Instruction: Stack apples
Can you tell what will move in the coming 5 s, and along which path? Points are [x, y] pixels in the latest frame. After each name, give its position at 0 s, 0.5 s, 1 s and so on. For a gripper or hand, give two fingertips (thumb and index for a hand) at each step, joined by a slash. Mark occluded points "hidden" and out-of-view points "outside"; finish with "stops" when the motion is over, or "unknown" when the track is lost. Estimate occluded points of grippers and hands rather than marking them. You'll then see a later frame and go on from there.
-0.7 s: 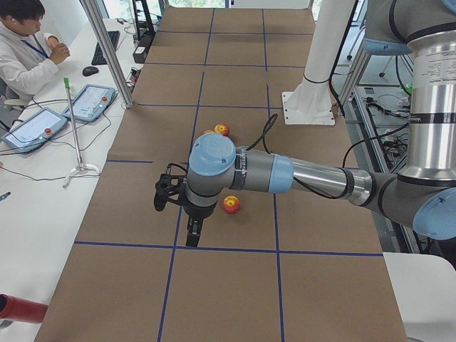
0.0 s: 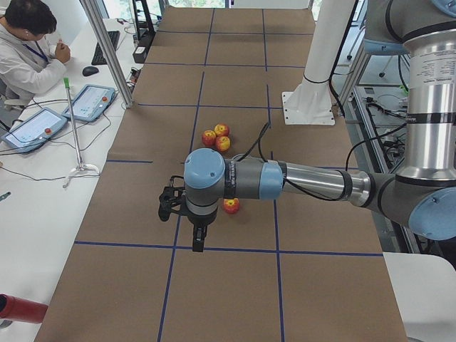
red-yellow apple: [231, 204] [231, 204] [231, 204] [231, 204] [231, 203] [231, 200] [231, 198] [222, 165] [213, 128] [216, 128] [218, 129]
black robot gripper: [197, 251]/[199, 240] [204, 229]/[206, 220] [211, 217]/[212, 209] [218, 212]/[219, 204] [222, 209]/[223, 201] [224, 208]/[225, 199] [226, 207]/[228, 198] [220, 173]/[221, 164] [213, 135]/[213, 127] [215, 135]/[216, 127] [218, 135]/[218, 128]
hand on the left: [61, 43]/[65, 45] [59, 43]/[63, 44] [59, 43]/[64, 44] [61, 43]/[65, 44] [63, 45]/[67, 45] [65, 47]/[69, 47] [67, 49]/[71, 49] [68, 49]/[72, 51] [68, 50]/[73, 52] outside outside
hand on the right: outside outside outside outside outside outside [65, 46]/[71, 44] [65, 46]/[70, 45] [65, 46]/[69, 45] [60, 40]/[65, 40] [57, 35]/[61, 36]

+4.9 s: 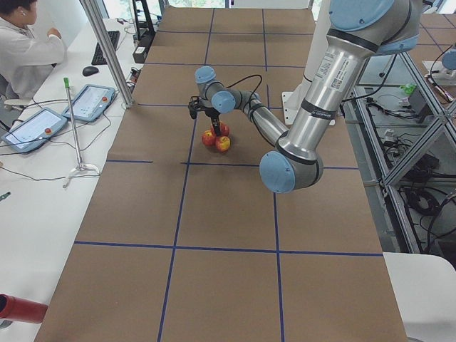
black robot gripper: [218, 135]/[218, 128] [218, 135]/[218, 128] [219, 135]/[219, 128] [213, 135]/[214, 127] [208, 134]/[208, 127] [200, 142]/[201, 135] [183, 183]/[186, 176] [177, 212]/[181, 204] [181, 227]/[185, 220] [184, 243]/[188, 235] [185, 250]/[190, 242]
hand on the right: [56, 35]/[61, 36] [62, 35]/[66, 37] [67, 36]/[71, 38] stops

